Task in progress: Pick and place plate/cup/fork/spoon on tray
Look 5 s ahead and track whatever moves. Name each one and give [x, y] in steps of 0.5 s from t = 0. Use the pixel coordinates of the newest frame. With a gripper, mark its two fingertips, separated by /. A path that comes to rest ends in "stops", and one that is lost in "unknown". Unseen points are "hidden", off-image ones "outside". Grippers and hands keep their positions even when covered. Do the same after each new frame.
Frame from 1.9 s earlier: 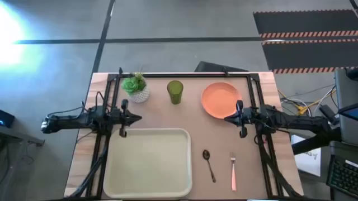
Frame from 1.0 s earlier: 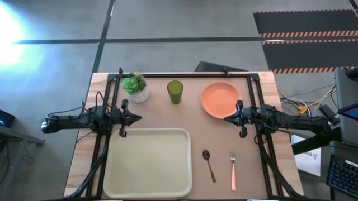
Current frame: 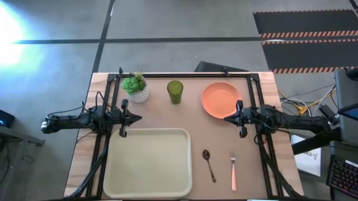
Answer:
robot's left gripper: [142, 118]/[142, 118] [142, 118]/[142, 118] [142, 118]/[142, 118] [142, 118]/[142, 118] [130, 102]/[130, 102] [125, 95]/[125, 95] stops
robot's right gripper: [224, 120]/[224, 120] [224, 118]/[224, 118] [227, 109]/[227, 109] [235, 99]/[235, 99] [231, 100]/[231, 100] [227, 101]/[227, 101] [224, 112]/[224, 112] [217, 116]/[217, 115] [215, 119]/[216, 117] [209, 123]/[210, 119] [206, 119]/[207, 114]

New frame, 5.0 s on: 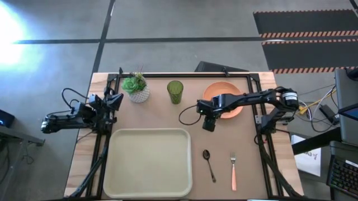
orange plate: [223, 100] [224, 100] [224, 99] [225, 99] [226, 98] [220, 93] [205, 104] [190, 115] [176, 126] [164, 152] [163, 161]
robot's left gripper: [124, 95]/[124, 95] [123, 94]/[123, 94] [123, 94]/[123, 94] [123, 94]/[123, 94] [123, 94]/[123, 94] [123, 94]/[123, 94] [123, 94]/[123, 94] [122, 94]/[122, 94] [120, 92]/[120, 92] [123, 94]/[123, 94] [125, 101]/[125, 101]
robot's right gripper: [206, 119]/[207, 114] [208, 113]/[210, 108] [206, 115]/[207, 110] [207, 110]/[209, 106] [207, 111]/[209, 107] [208, 107]/[209, 107] [207, 106]/[207, 106] [198, 120]/[198, 120] [183, 142]/[183, 142] [170, 168]/[170, 168] [169, 186]/[169, 186]

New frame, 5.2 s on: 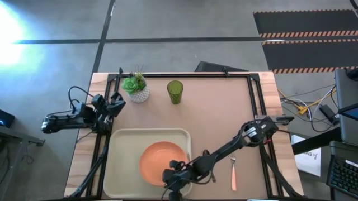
robot's left gripper: [126, 102]/[126, 102] [129, 104]/[129, 104] [129, 104]/[129, 104] [129, 104]/[129, 104] [130, 105]/[130, 105] [131, 105]/[131, 105] [131, 106]/[131, 106] [144, 111]/[144, 111] [161, 100]/[161, 102] [166, 80]/[168, 86] [170, 81]/[173, 85]
robot's right gripper: [165, 188]/[165, 188] [164, 189]/[164, 189] [165, 190]/[165, 190] [160, 195]/[160, 194] [157, 190]/[157, 190] [156, 192]/[156, 188] [173, 174]/[173, 172] [173, 153]/[173, 152] [179, 139]/[179, 138] [190, 138]/[190, 137] [211, 125]/[211, 124]

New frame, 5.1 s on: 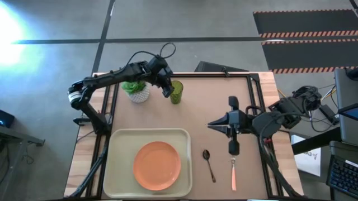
green cup: [175, 92] [175, 92] [175, 92] [175, 92] [175, 92] [175, 93] [175, 93] [175, 93] [172, 95] [171, 94] [139, 108]
robot's left gripper: [171, 83]/[174, 87] [173, 85]/[175, 89] [163, 78]/[166, 82] [168, 81]/[170, 85] [170, 81]/[173, 85] [170, 77]/[172, 82] [168, 80]/[170, 84] [169, 82]/[171, 86] [170, 85]/[171, 86] [169, 84]/[169, 84] [135, 97]/[135, 97]

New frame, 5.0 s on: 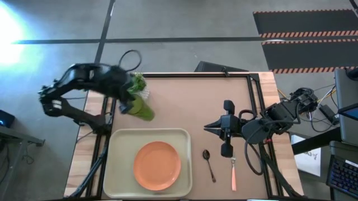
green cup: [139, 108] [129, 133] [119, 140] [121, 137] stops
robot's left gripper: [135, 97]/[135, 97] [126, 122]/[126, 122] [118, 133]/[118, 133] [122, 129]/[122, 129] [122, 131]/[122, 131] [123, 132]/[123, 132] [123, 132]/[124, 133] [129, 129]/[129, 131] [134, 110]/[135, 112] [136, 109]/[136, 111] [133, 108]/[133, 110]
robot's right gripper: [207, 127]/[208, 126] [208, 127]/[208, 126] [206, 129]/[206, 128] [206, 129]/[206, 128] [206, 127]/[206, 126] [206, 126]/[206, 125] [206, 126]/[206, 125] [205, 127]/[205, 127] [202, 141]/[202, 141] [182, 156]/[182, 156] [179, 149]/[179, 149]

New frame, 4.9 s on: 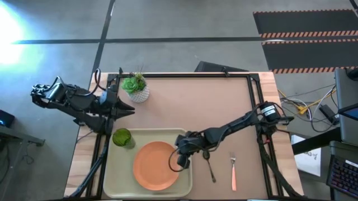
orange plate: [157, 166] [157, 166] [157, 166] [155, 168] [150, 170] [149, 171] [148, 171] [148, 171] [147, 171] stops
robot's right gripper: [176, 153]/[176, 153] [182, 148]/[182, 148] [181, 148]/[181, 148] [178, 147]/[178, 147] [172, 154]/[172, 154] [172, 151]/[172, 151] [177, 148]/[177, 148] [172, 163]/[172, 162] [170, 161]/[170, 161] [165, 152]/[165, 152] [167, 152]/[167, 152]

